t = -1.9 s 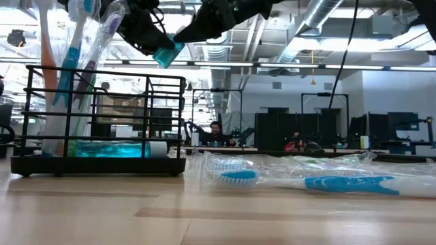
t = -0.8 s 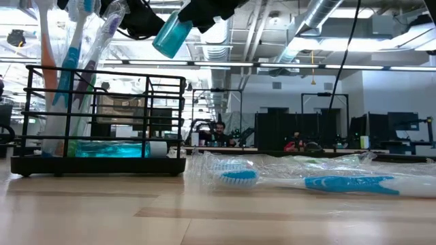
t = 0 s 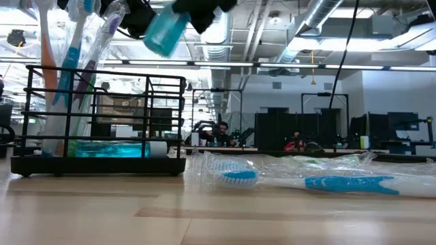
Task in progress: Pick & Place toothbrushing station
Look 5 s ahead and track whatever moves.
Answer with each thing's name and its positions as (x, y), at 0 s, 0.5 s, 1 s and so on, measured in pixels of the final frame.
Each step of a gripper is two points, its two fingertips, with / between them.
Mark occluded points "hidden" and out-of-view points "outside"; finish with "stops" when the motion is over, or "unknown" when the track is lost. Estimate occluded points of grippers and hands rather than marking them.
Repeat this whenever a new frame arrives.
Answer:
blue mouthwash bottle: (169, 27) (156, 20) (150, 10) (135, 36) (132, 53) (132, 49) (135, 53) (136, 60) (137, 73) (139, 90) (141, 107)
black wire caddy with toiletries: (101, 122) (101, 122) (101, 122) (101, 122) (101, 122) (101, 122) (101, 122) (101, 122) (105, 123) (111, 123) (117, 124)
robot's right gripper: (177, 7)/(173, 14) (165, 1)/(161, 10) outside (142, 10)/(140, 18) (135, 18)/(133, 26) (138, 27)/(137, 35) (141, 35)/(140, 42) (141, 49)/(140, 56) (139, 53)/(138, 60) (143, 55)/(142, 62) (144, 76)/(142, 84)

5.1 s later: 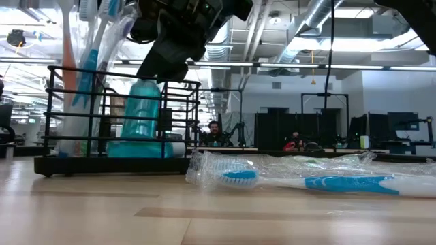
blue mouthwash bottle: (142, 111) (148, 119) (145, 123) stops
robot's right gripper: (143, 75)/(141, 84) (141, 73)/(140, 82) (139, 70)/(137, 79) (147, 51)/(145, 61) (166, 65)/(164, 74) (194, 73)/(191, 79) (203, 101)/(200, 103) (196, 117)/(191, 117) (191, 138)/(182, 136) (186, 137)/(173, 132) (182, 136)/(171, 132)

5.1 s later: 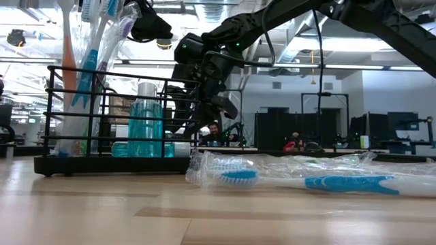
wrapped pink toothbrush: hidden hidden hidden hidden hidden hidden (189, 133) (193, 114) (196, 89) (199, 65) (194, 45)
robot's left gripper: (172, 36)/(171, 30) (172, 36)/(171, 30) (172, 36)/(171, 30) (172, 36)/(171, 30) (172, 36)/(171, 30) (172, 37)/(170, 31) (172, 36)/(171, 30) (172, 36)/(171, 30) (172, 36)/(171, 30) (173, 35)/(171, 29) (177, 23)/(176, 17)
robot's right gripper: (182, 136)/(171, 132) (181, 136)/(169, 131) (180, 157)/(166, 149) (175, 154)/(174, 153) (176, 148)/(176, 148) (174, 129)/(174, 129) (182, 122)/(182, 122) (186, 98)/(186, 98) (193, 82)/(193, 82) (198, 61)/(198, 61) (192, 36)/(192, 36)

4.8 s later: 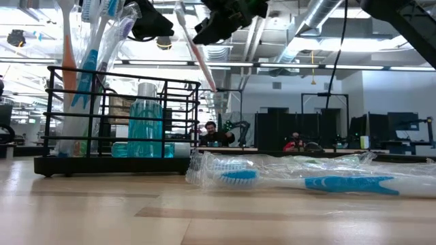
wrapped pink toothbrush: (196, 50) (191, 37) (184, 26) (177, 20) (177, 13) (176, 11) (174, 11) (174, 13) stops
robot's left gripper: (174, 33)/(172, 27) (179, 18)/(178, 10) (180, 10)/(180, 3) (180, 9)/(180, 2) (180, 8)/(180, 1) (180, 3)/(180, 3) (180, 5)/(180, 4) (180, 7)/(180, 7) (180, 8)/(180, 7) stops
robot's right gripper: (194, 42)/(194, 42) (188, 23)/(188, 23) (183, 13)/(183, 13) (175, 4)/(175, 4) outside outside outside outside outside outside outside

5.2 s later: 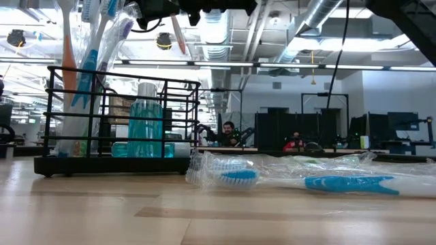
wrapped pink toothbrush: (173, 16) (173, 18) (172, 18) (172, 18) (179, 25) (190, 29) (204, 29) (240, 6) (229, 2) (204, 5) (185, 9)
robot's left gripper: (179, 11)/(179, 10) (179, 13)/(179, 12) (179, 13)/(179, 12) (179, 14)/(179, 12) (165, 9)/(165, 6) (157, 29)/(156, 27) (147, 23)/(147, 21) (149, 18)/(148, 16) (150, 19)/(149, 16) (157, 30)/(157, 27) (159, 28)/(158, 25)
robot's right gripper: outside outside outside outside outside (179, 3)/(179, 4) (175, 17)/(175, 17) outside outside outside outside

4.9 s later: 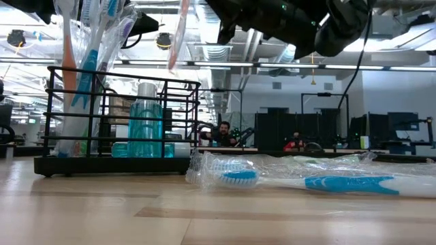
wrapped pink toothbrush: (185, 7) (185, 18) (185, 26) (183, 34) (178, 62) (174, 86) (178, 92) stops
robot's right gripper: outside outside (191, 1)/(191, 1) (190, 9)/(190, 9) (180, 46)/(180, 46) (180, 54)/(180, 54) (182, 56)/(181, 57) (185, 51)/(179, 62) (196, 48)/(186, 62) (221, 73)/(214, 84) (269, 89)/(263, 98)

